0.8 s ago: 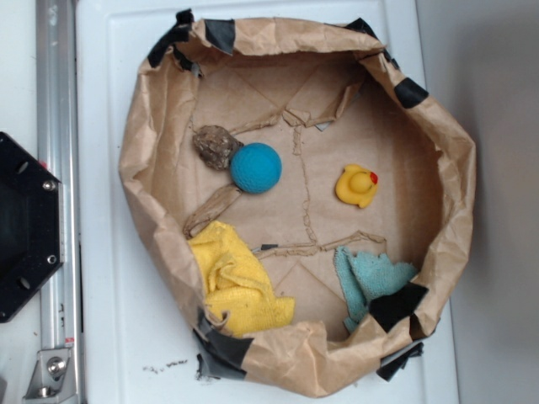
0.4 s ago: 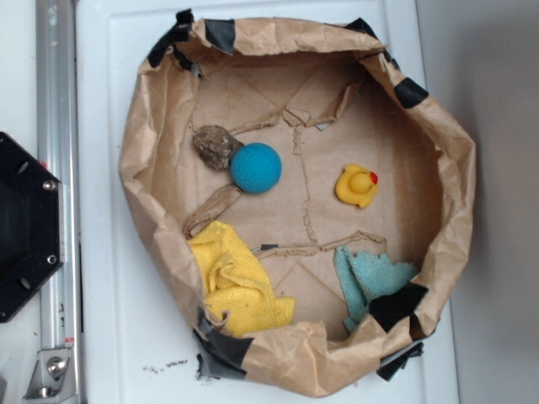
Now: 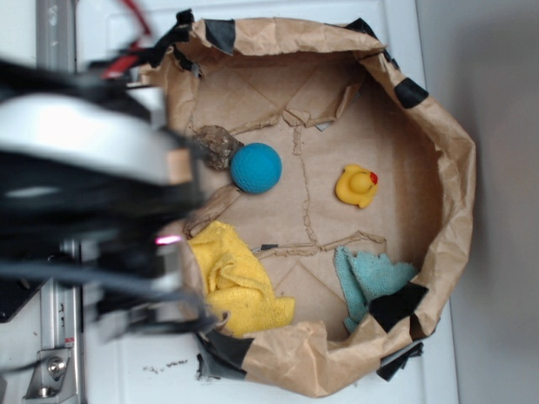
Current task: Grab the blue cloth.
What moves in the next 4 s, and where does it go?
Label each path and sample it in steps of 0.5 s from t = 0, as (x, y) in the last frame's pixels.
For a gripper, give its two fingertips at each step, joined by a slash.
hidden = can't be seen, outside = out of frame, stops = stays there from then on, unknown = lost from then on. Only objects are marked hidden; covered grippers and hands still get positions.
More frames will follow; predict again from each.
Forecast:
light blue cloth: (371, 284) (371, 284) (371, 284) (374, 291) (376, 297) hidden hidden hidden (364, 263)
black robot gripper: (173, 261)/(173, 147) (313, 240)/(318, 137) (354, 299)/(362, 189) (364, 303)/(373, 217) (373, 308)/(383, 245) (380, 306)/(387, 266) (383, 299)/(387, 282) (362, 278)/(366, 261) (341, 257)/(345, 240)

